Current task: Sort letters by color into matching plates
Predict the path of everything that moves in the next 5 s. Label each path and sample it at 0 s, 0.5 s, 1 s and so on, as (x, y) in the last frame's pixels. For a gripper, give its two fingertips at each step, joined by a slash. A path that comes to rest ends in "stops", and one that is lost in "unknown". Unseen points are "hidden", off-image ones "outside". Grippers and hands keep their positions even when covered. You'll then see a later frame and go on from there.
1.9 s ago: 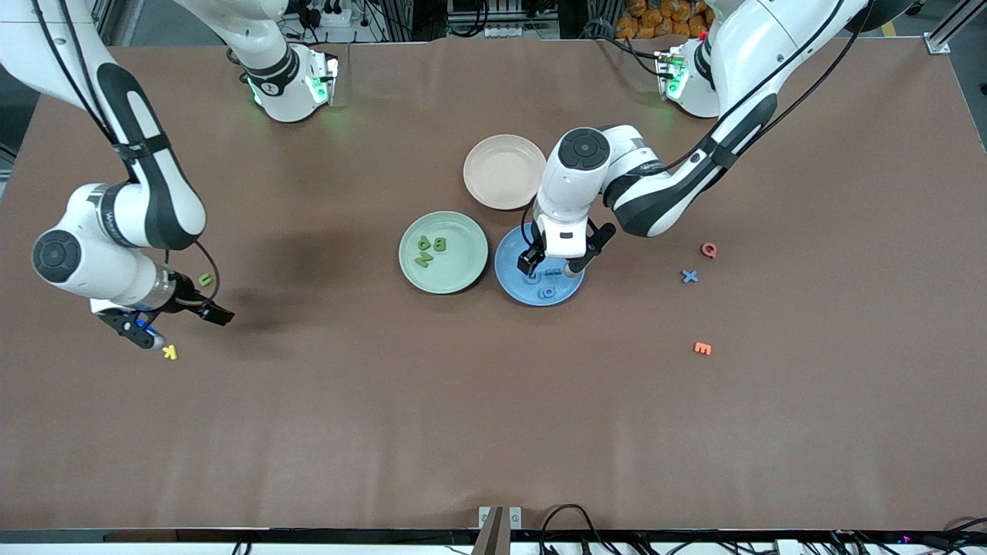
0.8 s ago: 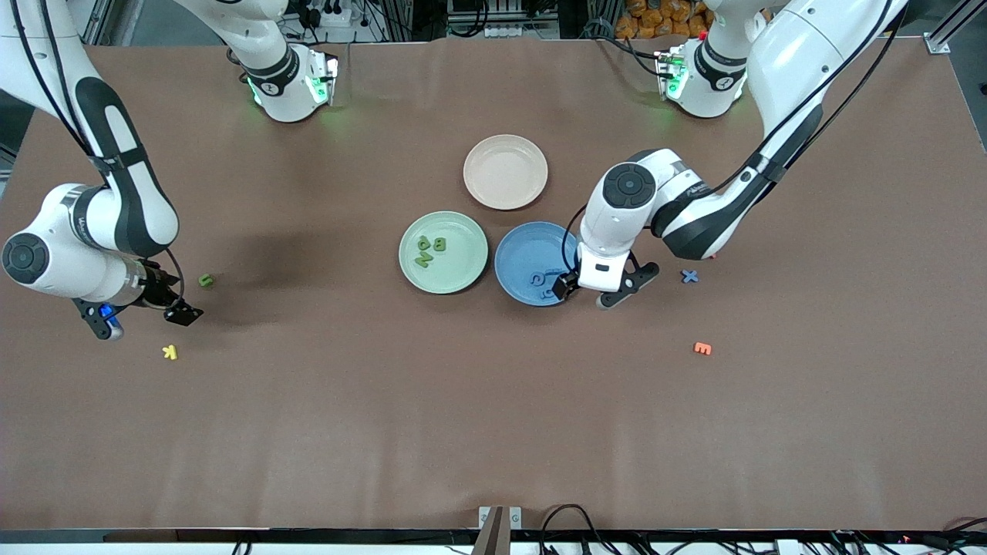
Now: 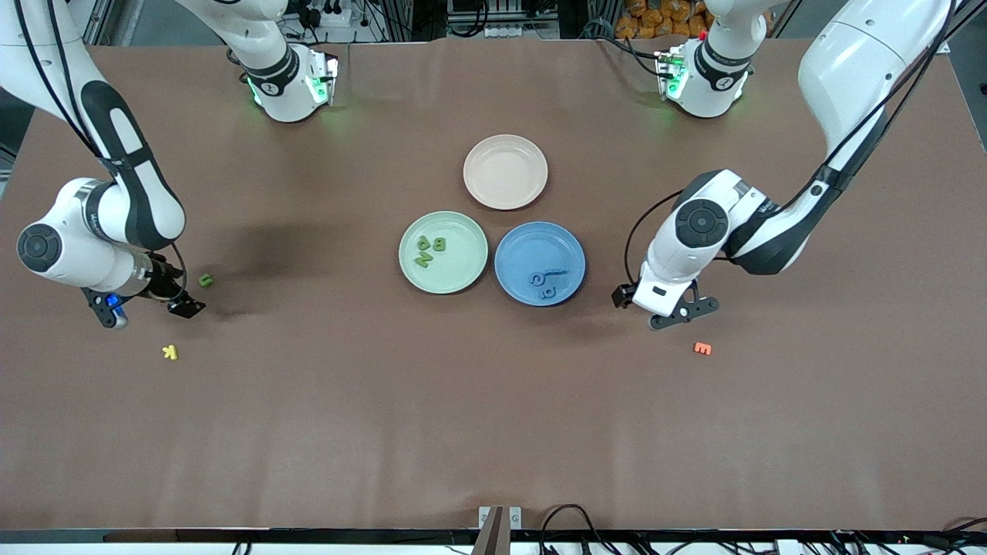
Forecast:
robot's left gripper: (624, 305)/(664, 292) (648, 302)/(688, 291) (661, 292)/(700, 279) (669, 286)/(705, 275) (675, 285)/(698, 278) (675, 283)/(693, 278) (679, 284)/(697, 279) (677, 281)/(694, 277) (688, 282)/(707, 278) (682, 281)/(708, 276) (676, 279)/(700, 276)
robot's right gripper: (181, 276)/(201, 306) (187, 264)/(207, 293) (182, 265)/(202, 294) (186, 268)/(205, 296) (188, 268)/(208, 297) (192, 268)/(212, 296) (195, 270)/(214, 297) (201, 278)/(214, 296) stops

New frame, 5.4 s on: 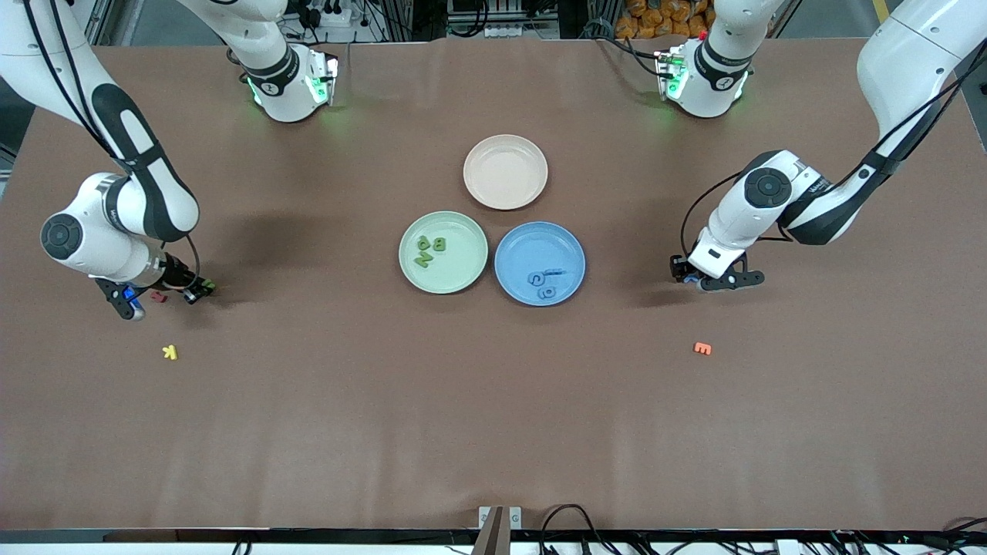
small green letter: (207, 284) (219, 285) hidden hidden hidden hidden hidden (427, 245) stops
blue letter X: (689, 277) (692, 280) (690, 285) hidden hidden hidden hidden (546, 261) (532, 265) (526, 270) (525, 270)
robot's left gripper: (678, 279)/(700, 276) (682, 280)/(696, 278) (684, 286)/(697, 283) (673, 292)/(687, 288) (635, 285)/(649, 279) (608, 281)/(621, 273) (571, 269)/(583, 260) (557, 267)/(568, 259) (542, 269)/(556, 258) (534, 281)/(564, 256) (536, 299)/(567, 273)
robot's right gripper: (201, 283)/(208, 291) (210, 285)/(218, 293) (243, 281)/(252, 287) (274, 266)/(285, 272) (315, 252)/(327, 255) (360, 234)/(372, 237) (390, 230)/(402, 232) (410, 238)/(422, 240) (406, 241)/(433, 246) (385, 253)/(425, 260) (330, 285)/(371, 292)

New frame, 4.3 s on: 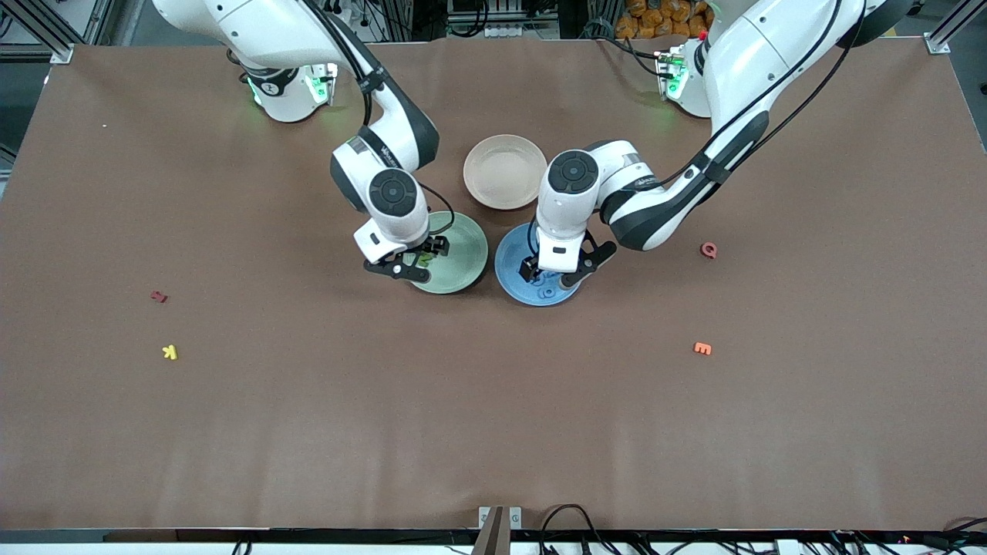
robot's left gripper: (534, 277)/(563, 255) (535, 292)/(566, 267) (543, 314)/(575, 287) (547, 327)/(582, 302) (553, 338)/(592, 317) (550, 337)/(595, 319) (568, 344)/(616, 329) (619, 353)/(669, 342) (676, 342)/(731, 334) (772, 319)/(832, 310) (823, 284)/(889, 274)
robot's right gripper: (394, 244)/(434, 252) (348, 277)/(389, 284) (278, 299)/(320, 306) (215, 310)/(259, 316) (167, 306)/(212, 314) (120, 268)/(170, 279) (80, 228)/(134, 241) (16, 193)/(80, 207) outside/(44, 178) outside/(59, 182) (8, 198)/(74, 211)

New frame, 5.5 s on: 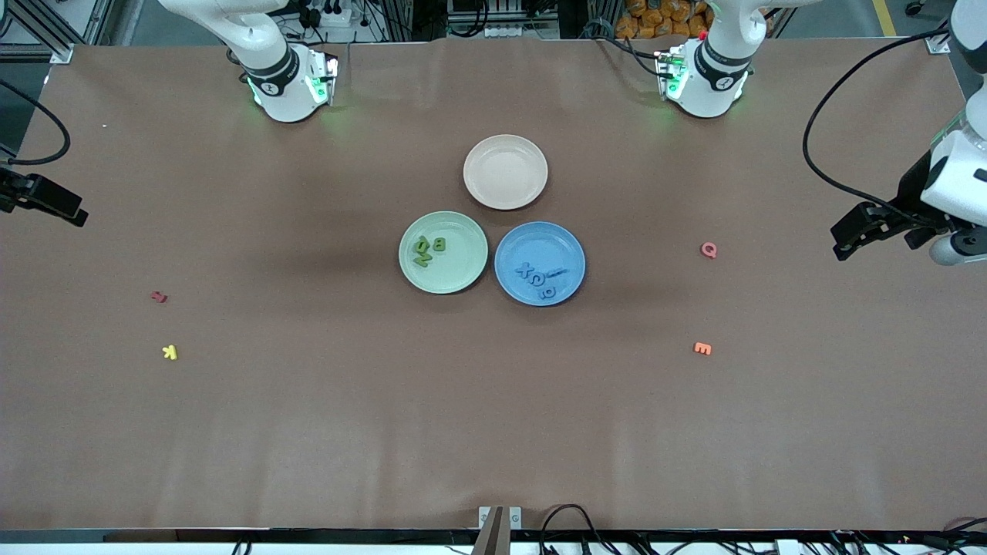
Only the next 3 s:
robot's left gripper: (841, 257)/(906, 246) (835, 239)/(894, 229) (825, 228)/(885, 221) (817, 226)/(877, 221) stops

